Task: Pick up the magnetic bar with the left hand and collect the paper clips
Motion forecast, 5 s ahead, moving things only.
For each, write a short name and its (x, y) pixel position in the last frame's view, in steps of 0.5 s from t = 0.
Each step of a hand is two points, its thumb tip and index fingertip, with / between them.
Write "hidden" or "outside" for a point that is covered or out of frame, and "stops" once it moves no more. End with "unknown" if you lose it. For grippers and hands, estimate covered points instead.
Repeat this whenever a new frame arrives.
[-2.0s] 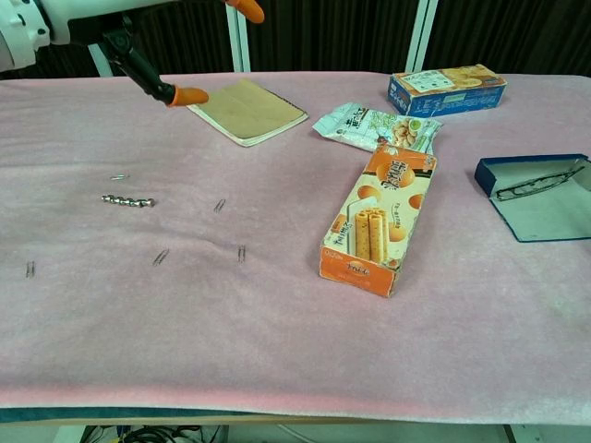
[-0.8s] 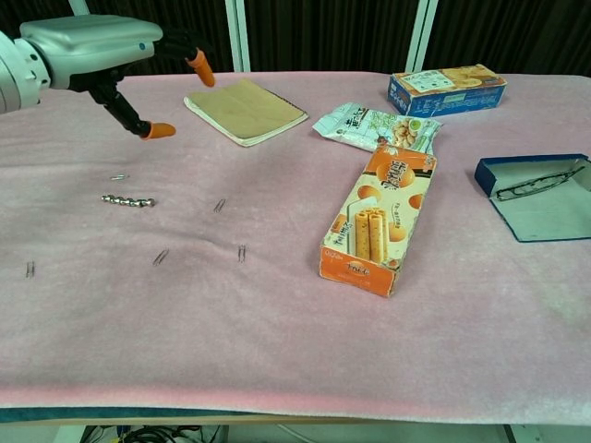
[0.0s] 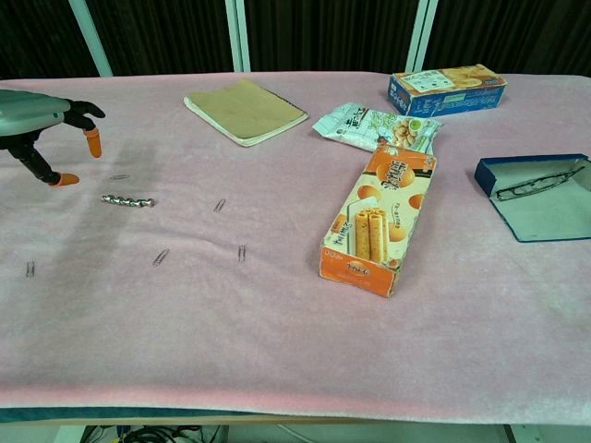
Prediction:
left robot hand with orange fingertips: (78, 179)/(97, 156) (68, 193)/(88, 173) (85, 195)/(99, 182) (93, 200)/(102, 190) (96, 204)/(105, 195) stops

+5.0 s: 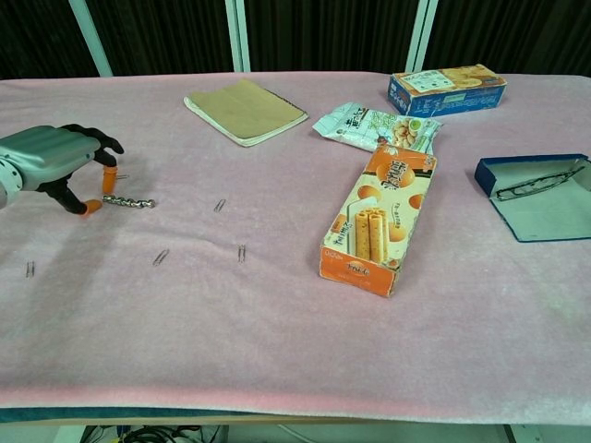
silver beaded magnetic bar: (128, 202) (128, 202) (128, 202) (128, 202) (129, 201) (128, 198) (126, 191) (122, 182) (119, 172) (109, 158) (102, 147)
left robot hand with orange fingertips: (101, 204)/(107, 194) (101, 202)/(106, 193) (102, 203)/(108, 195) (104, 203)/(110, 197) (105, 202)/(111, 196) (104, 195)/(109, 189) (102, 183)/(107, 177) (98, 170)/(103, 164) (97, 157)/(102, 151) (93, 142)/(97, 137) (86, 133)/(90, 126)

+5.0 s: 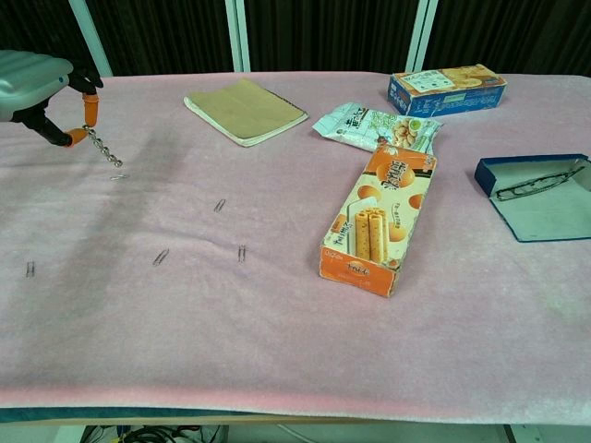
silver beaded magnetic bar: (102, 146) (97, 157) (101, 155) (84, 149) (48, 179) (38, 210) (26, 232) (8, 247) (1, 256) (12, 251) (61, 225)
metal paper clip: (119, 177) (116, 174) (119, 172) (108, 168) (75, 199) (66, 230) (53, 249) (35, 261) (23, 267) (35, 266) (87, 242)
metal paper clip: (30, 269) (30, 269) (30, 269) (30, 269) (30, 269) (30, 269) (30, 269) (30, 269) (30, 270) (38, 266) (88, 244)
left robot hand with orange fingertips: (86, 132)/(90, 126) (81, 141)/(86, 136) (84, 139)/(89, 133) (65, 131)/(70, 125) (27, 159)/(34, 152) (16, 192)/(23, 185) (9, 212)/(14, 205) (0, 222)/(0, 215) (0, 230)/(0, 223) (8, 228)/(9, 221) (46, 204)/(51, 197)

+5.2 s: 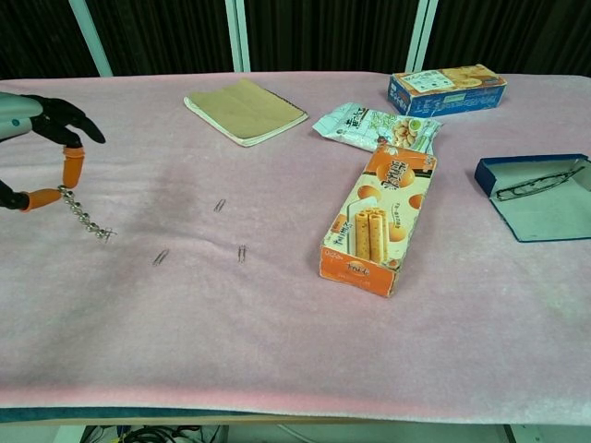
silver beaded magnetic bar: (81, 214) (124, 234) (137, 241) (141, 236) (151, 212) (178, 182) (200, 183) (206, 188) (215, 183) (233, 194) (243, 217)
metal paper clip: (107, 233) (145, 251) (156, 258) (158, 254) (169, 231) (194, 200) (213, 201) (218, 205) (227, 200) (246, 214) (257, 238)
metal paper clip: (108, 235) (144, 254) (155, 260) (158, 256) (169, 234) (193, 202) (211, 204) (217, 207) (226, 202) (243, 216) (254, 240)
metal paper clip: (161, 258) (161, 258) (161, 258) (161, 254) (168, 233) (192, 202) (210, 204) (217, 206) (225, 202) (242, 216) (253, 240)
metal paper clip: (220, 205) (220, 205) (220, 205) (220, 205) (220, 205) (220, 205) (220, 205) (221, 206) (228, 202) (246, 216) (257, 240)
left robot hand with orange fingertips: (61, 194)/(68, 187) (106, 213)/(115, 207) (120, 219)/(128, 214) (127, 215)/(135, 209) (137, 191)/(144, 186) (166, 162)/(172, 156) (191, 164)/(196, 159) (197, 168)/(203, 164) (207, 163)/(213, 159) (224, 173)/(230, 168) (234, 195)/(241, 190)

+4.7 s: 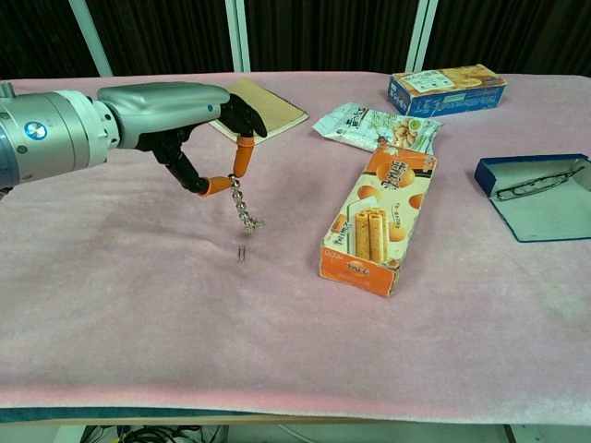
silver beaded magnetic bar: (241, 204) (244, 226) (237, 229) (235, 221) (222, 215) (210, 212) (195, 213) (173, 223) (157, 235) stops
metal paper clip: (255, 224) (258, 247) (250, 249) (248, 241) (235, 235) (224, 232) (214, 233) (198, 236) (186, 236) stops
metal paper clip: (252, 227) (255, 249) (248, 252) (246, 244) (233, 238) (222, 235) (212, 235) (197, 238) (186, 240) stops
metal paper clip: (251, 227) (253, 249) (247, 252) (244, 244) (231, 238) (220, 235) (210, 235) (195, 239) (184, 243) stops
metal paper clip: (255, 227) (259, 249) (252, 252) (250, 247) (240, 244) (230, 241) (221, 241) (206, 243) (194, 246) stops
metal paper clip: (242, 253) (242, 254) (235, 252) (235, 245) (224, 240) (212, 237) (202, 238) (190, 242) (182, 246) stops
left robot hand with orange fingertips: (232, 182)/(238, 176) (235, 203)/(242, 199) (230, 208)/(237, 203) (227, 200)/(234, 195) (214, 194)/(219, 190) (201, 192)/(207, 187) (182, 193)/(187, 188) (146, 198)/(167, 174) (69, 175)/(111, 106) (0, 131)/(40, 37) outside

